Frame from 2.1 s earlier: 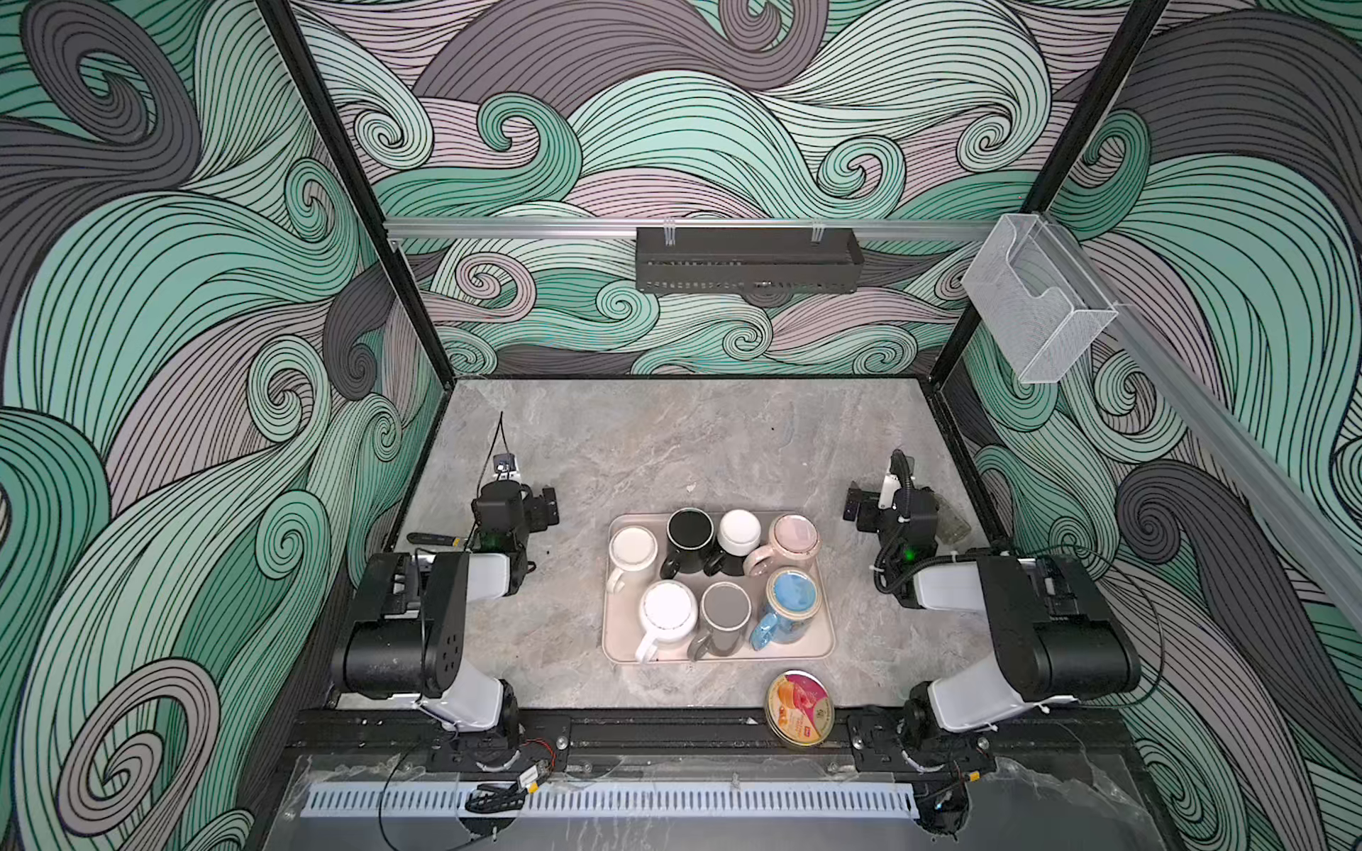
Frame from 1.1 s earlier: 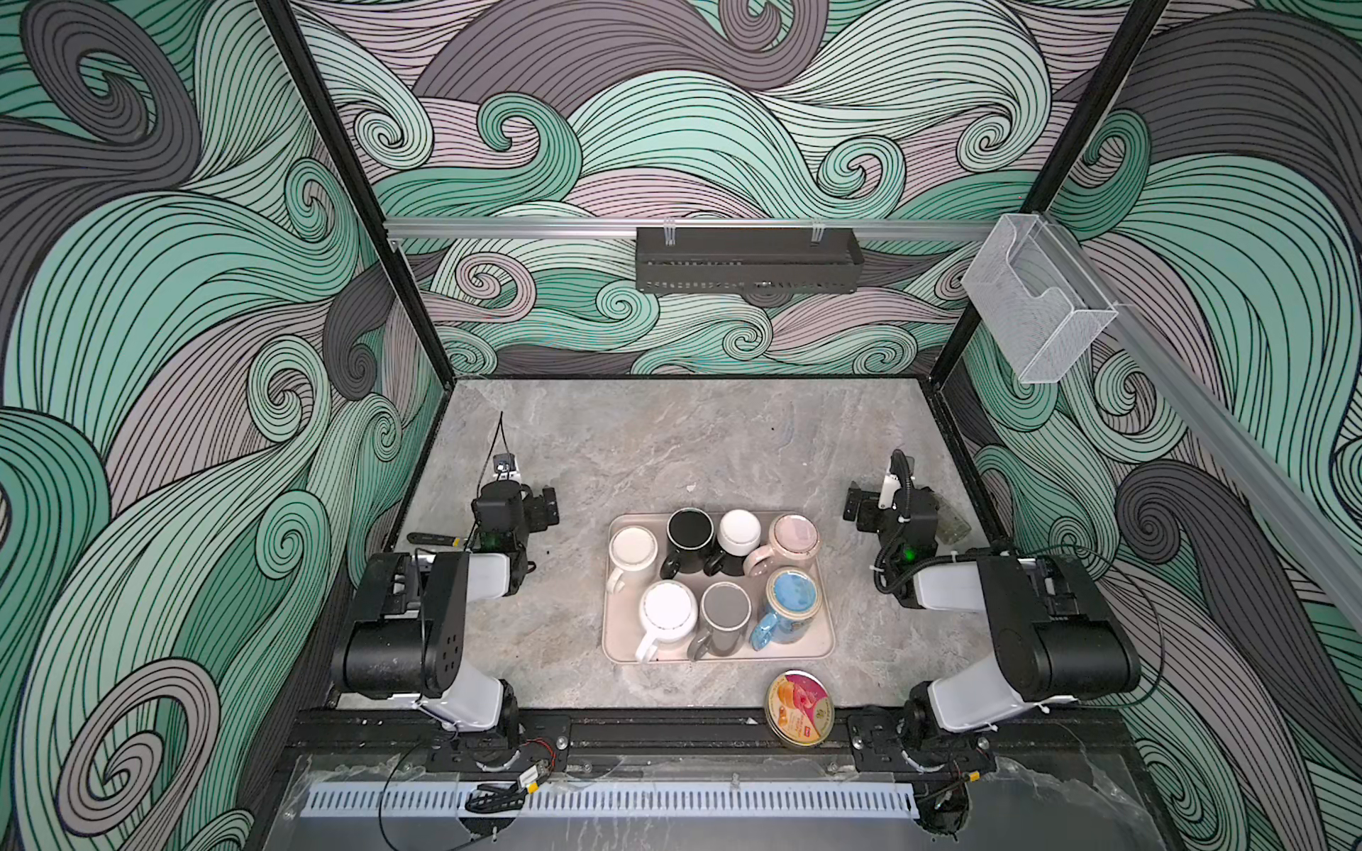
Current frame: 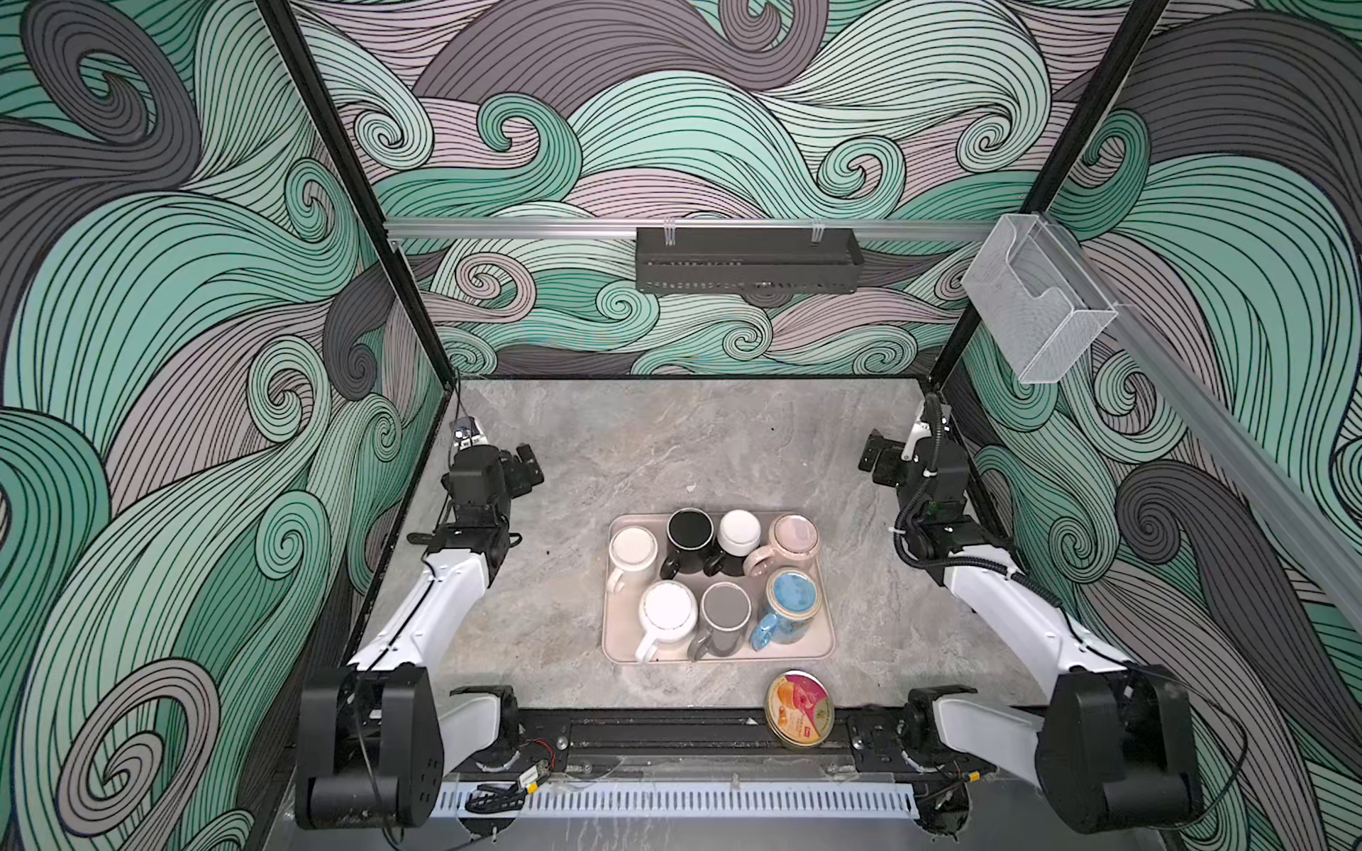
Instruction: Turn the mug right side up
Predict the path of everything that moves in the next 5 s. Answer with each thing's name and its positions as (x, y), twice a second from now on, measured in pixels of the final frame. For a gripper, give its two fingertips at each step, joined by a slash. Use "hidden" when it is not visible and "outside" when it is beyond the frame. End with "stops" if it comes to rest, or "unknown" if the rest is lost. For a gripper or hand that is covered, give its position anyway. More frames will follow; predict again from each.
white mug with red interior: (632, 555) (632, 555) (632, 555) (632, 555) (632, 555) (632, 555) (632, 555) (632, 555) (630, 550) (635, 516) (650, 454)
robot's left gripper: (472, 467)/(524, 448) (550, 510)/(602, 499) (591, 566)/(614, 564) (597, 582)/(619, 583) (604, 574)/(628, 577) (604, 579)/(624, 583) (609, 573)/(624, 577) (616, 571)/(624, 573) (610, 567)/(619, 569) (608, 533)/(617, 534) (650, 468)/(658, 469)
robot's right gripper: (873, 433)/(930, 444) (822, 469)/(874, 474) (749, 500)/(794, 492) (743, 496)/(788, 488) (741, 497)/(787, 489) (739, 499)/(785, 491) (739, 501)/(783, 492) (736, 503)/(779, 494) (733, 504)/(774, 494) (726, 497)/(763, 490) (705, 486)/(725, 483)

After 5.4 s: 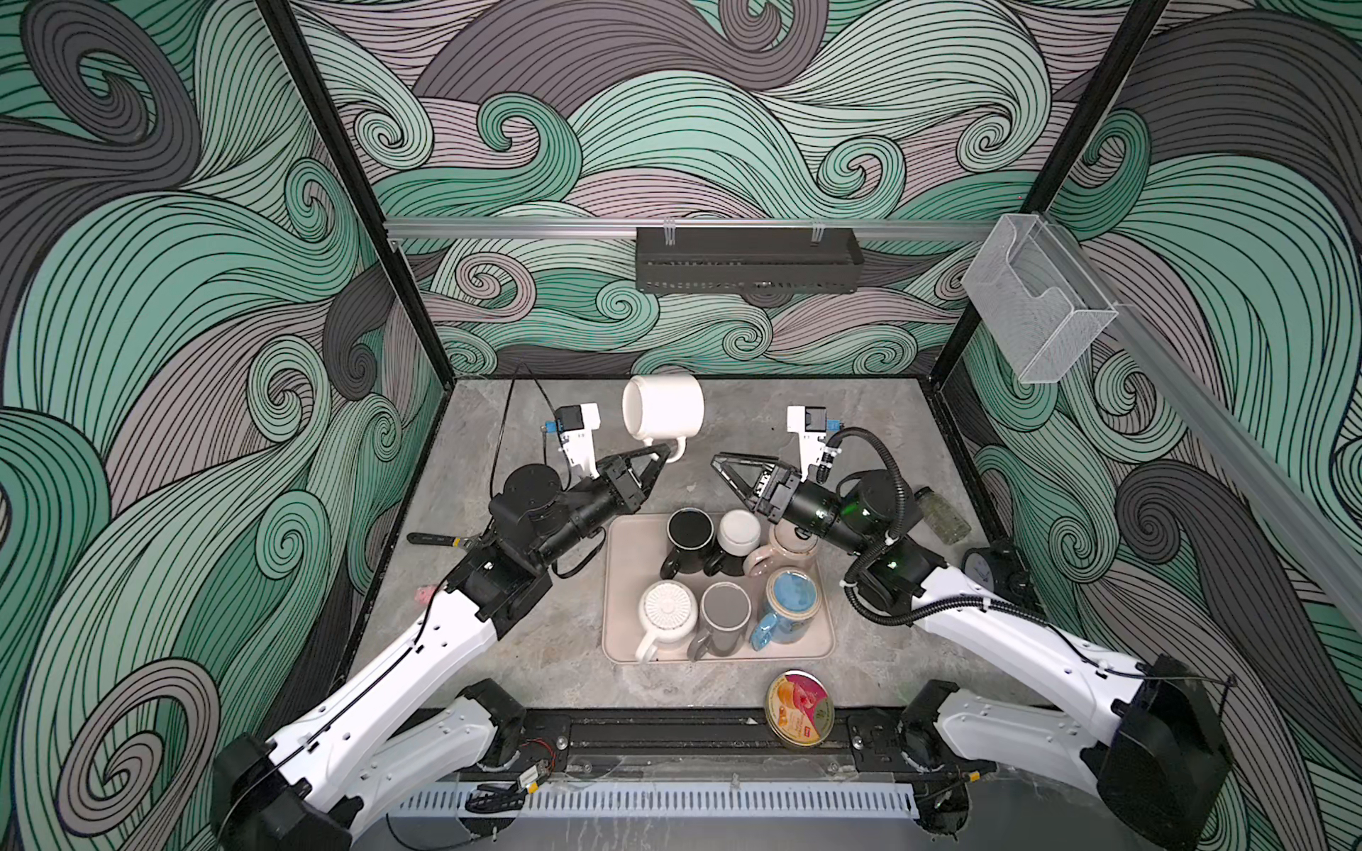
white mug with red interior: (662, 408) (679, 417) (683, 415) (676, 415) (669, 405) (634, 404) (592, 413) hidden hidden hidden hidden
robot's left gripper: (663, 450)/(668, 449) (679, 456)/(682, 454) (684, 458)/(687, 456) (682, 458)/(684, 456) (576, 472)/(627, 458) (539, 511)/(595, 498) (530, 567)/(583, 545) (526, 586)/(578, 562) (534, 589)/(586, 565) stops
robot's right gripper: (712, 460)/(716, 458) (701, 459)/(703, 461) (692, 446)/(691, 449) (685, 446)/(684, 448) (677, 433)/(680, 435) (644, 428)/(650, 428) (594, 444)/(601, 442) (596, 463)/(603, 462) (594, 469)/(601, 468) stops

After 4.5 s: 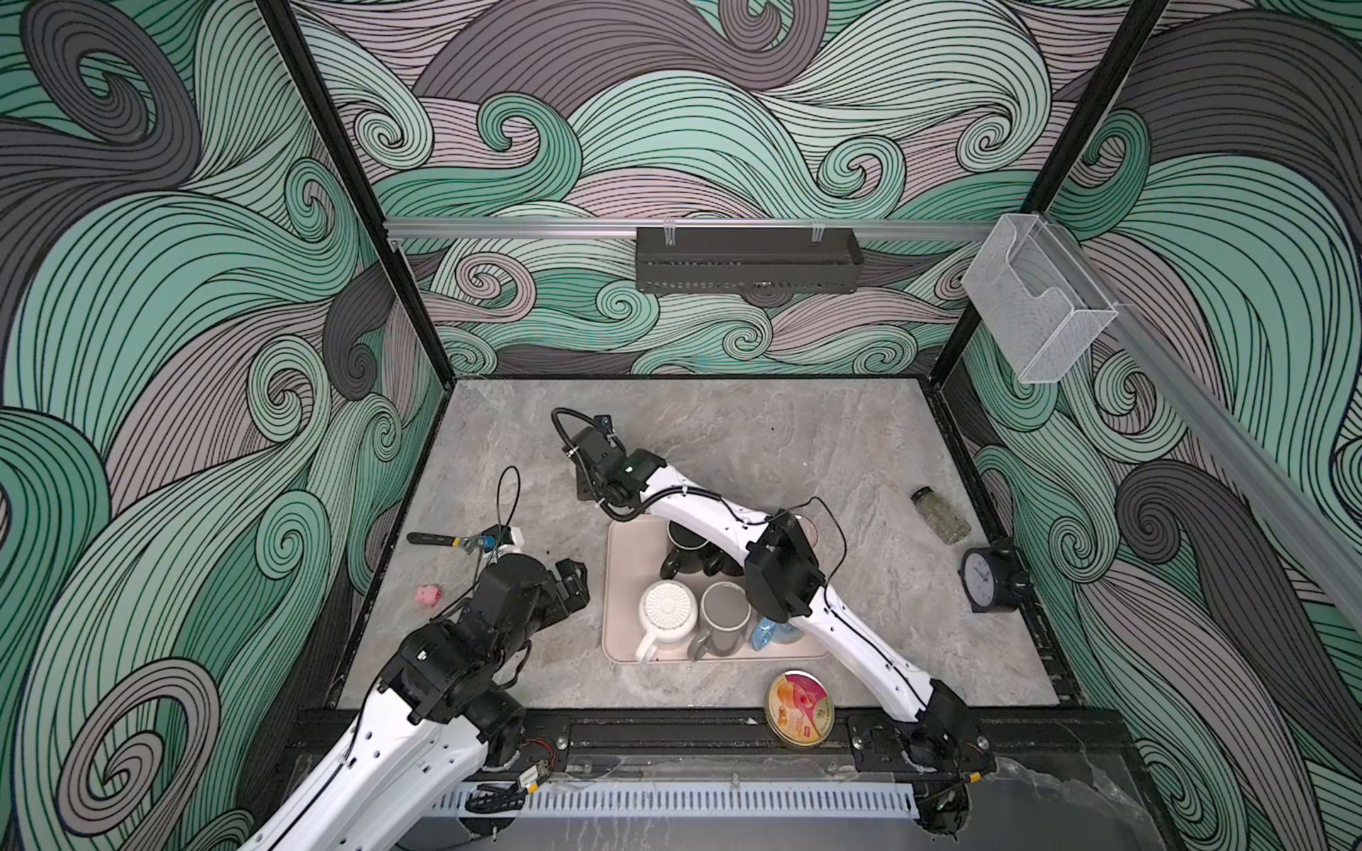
robot's left gripper: (534, 593)/(585, 569) (536, 594)/(586, 571) (537, 595)/(587, 573) (536, 595)/(587, 574) (565, 576)/(615, 567) (581, 596)/(631, 601) (613, 615)/(648, 629) (630, 626)/(662, 642) stops
robot's right gripper: (594, 475)/(601, 475) (588, 477)/(595, 477) (575, 475)/(587, 476) (577, 478)/(595, 477) (613, 434)/(641, 429) (699, 522)/(734, 508) (718, 555)/(751, 542) (718, 547)/(751, 536) stops

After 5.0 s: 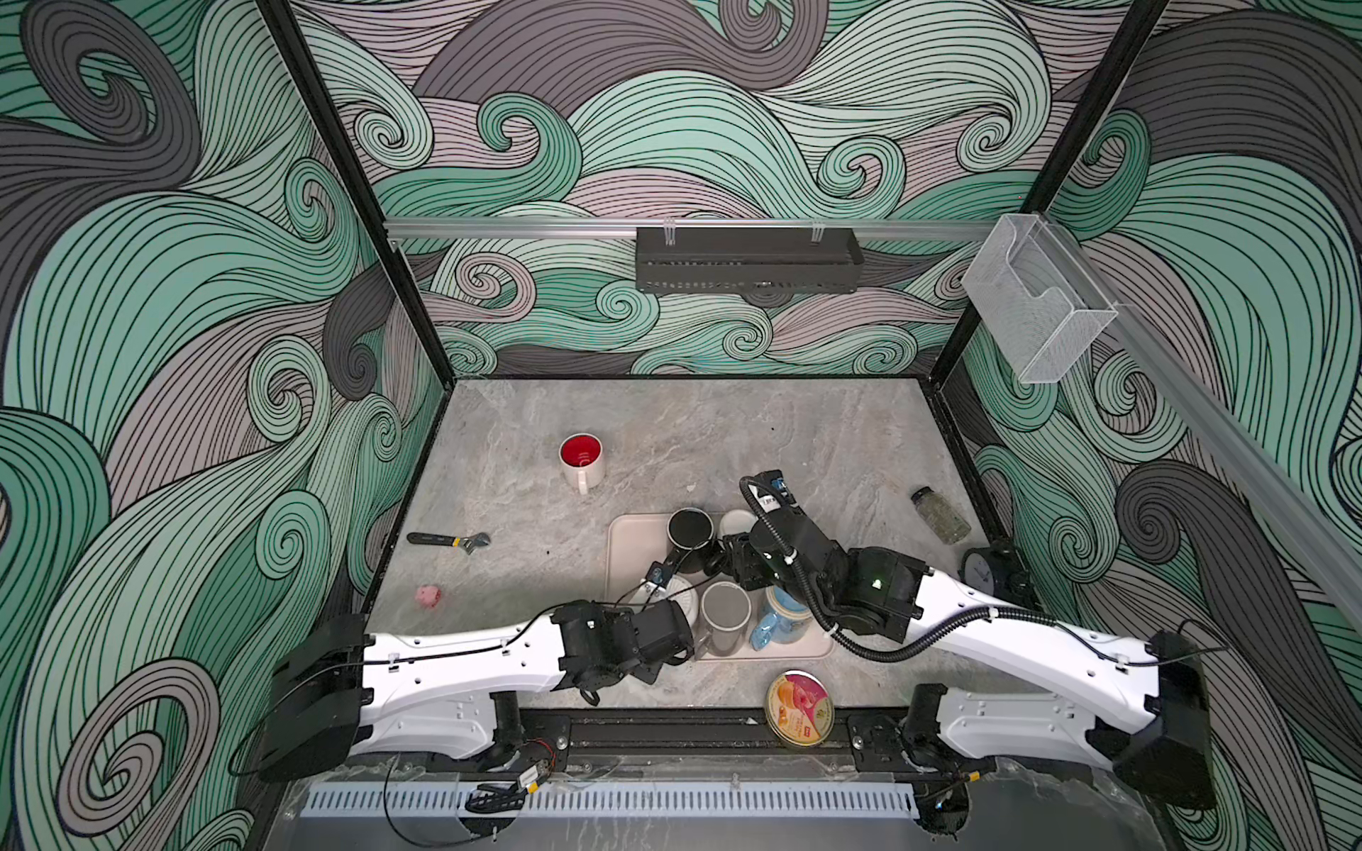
large white mug: (666, 617) (666, 617) (666, 617) (647, 598) (636, 562) (644, 500) (660, 472) (677, 447) (681, 435) (681, 427) (671, 420)
robot's left gripper: (635, 630)/(655, 640) (637, 630)/(652, 638) (638, 632)/(646, 636) (622, 623)/(631, 628) (617, 590)/(626, 594) (627, 523)/(637, 525) (647, 478)/(654, 478) (654, 467)/(660, 467) stops
robot's right gripper: (725, 541)/(754, 534) (723, 541)/(751, 534) (723, 543)/(751, 536) (723, 544)/(751, 539) (734, 537)/(760, 534) (719, 530)/(738, 528) (694, 515)/(706, 514) (679, 499)/(685, 499) (678, 488)/(679, 489) (671, 463)/(669, 466) (665, 456)/(665, 457)

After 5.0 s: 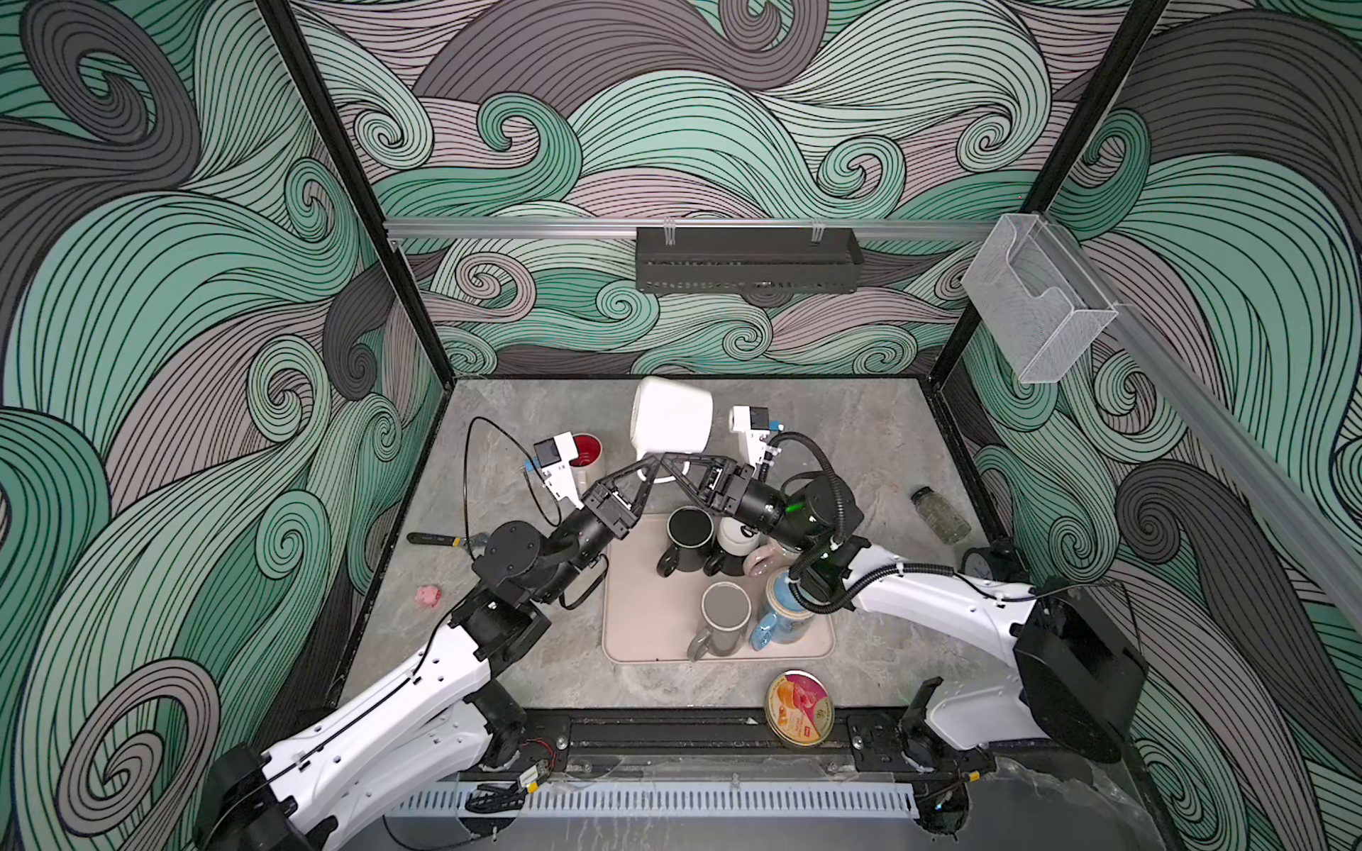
large white mug: (670, 419) (664, 413) (660, 398) (641, 414) (621, 430) hidden hidden hidden hidden hidden hidden
robot's left gripper: (657, 464)/(660, 463) (641, 474)/(655, 466) (560, 500)/(613, 485) (534, 537)/(589, 523) (526, 547)/(580, 532) (535, 551)/(589, 537) (540, 552)/(593, 538) stops
robot's right gripper: (665, 456)/(664, 457) (657, 447)/(657, 448) (654, 432)/(660, 433) (634, 445)/(642, 444) (625, 445)/(633, 445) (635, 457)/(642, 457) (635, 466)/(643, 467) (634, 477)/(641, 478) (634, 482)/(641, 482) (624, 475)/(638, 475) (623, 475)/(635, 476)

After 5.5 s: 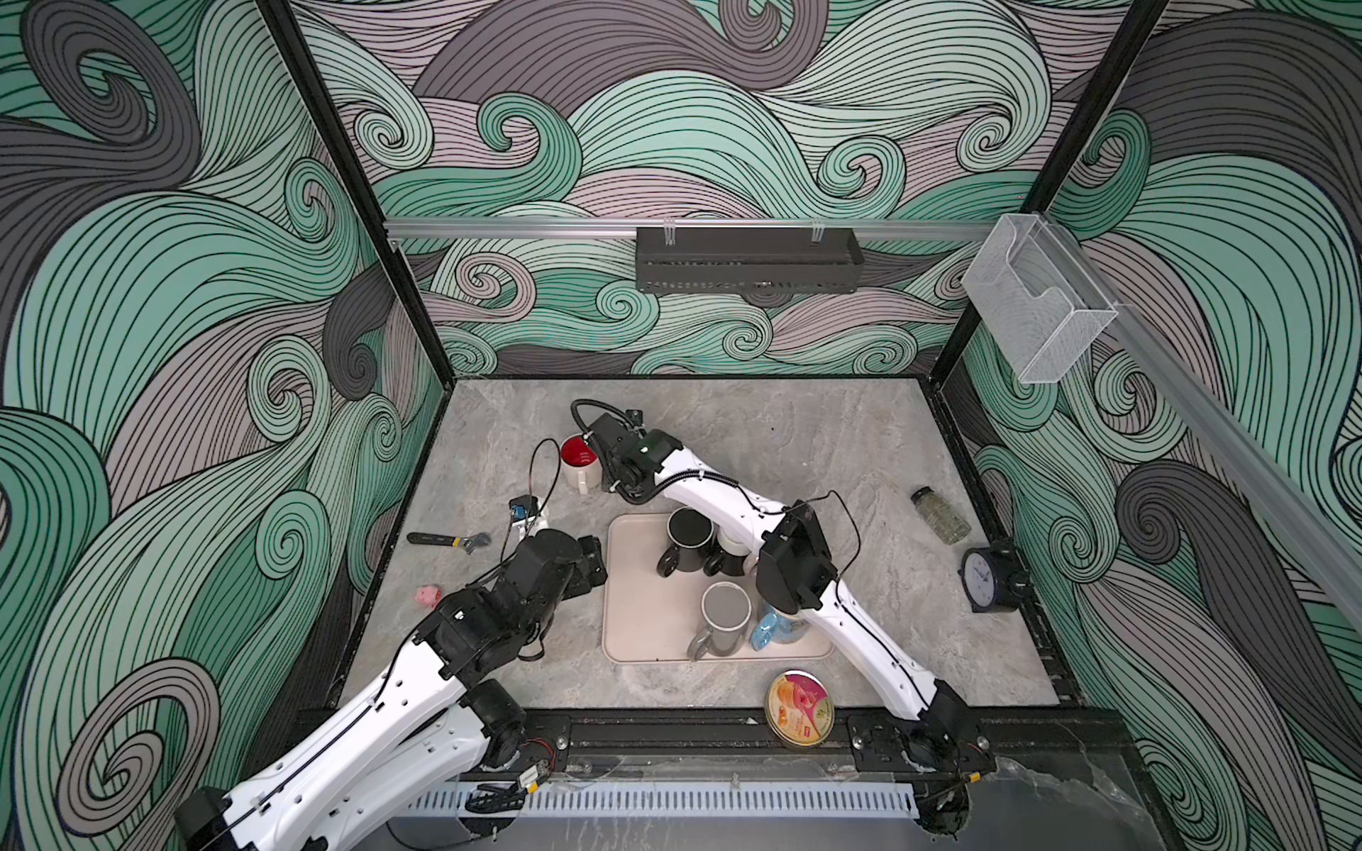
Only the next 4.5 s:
robot's left gripper: (547, 558)/(598, 543) (548, 559)/(599, 543) (552, 556)/(605, 542) (596, 547)/(643, 544) (624, 552)/(665, 555) (637, 555)/(674, 559) (641, 558)/(676, 563) (629, 565)/(665, 574) (637, 568)/(663, 575) (648, 560)/(676, 569)
robot's right gripper: (625, 476)/(634, 476) (621, 482)/(636, 482) (620, 444)/(640, 444) (691, 494)/(712, 489) (709, 512)/(740, 506) (720, 513)/(751, 511) stops

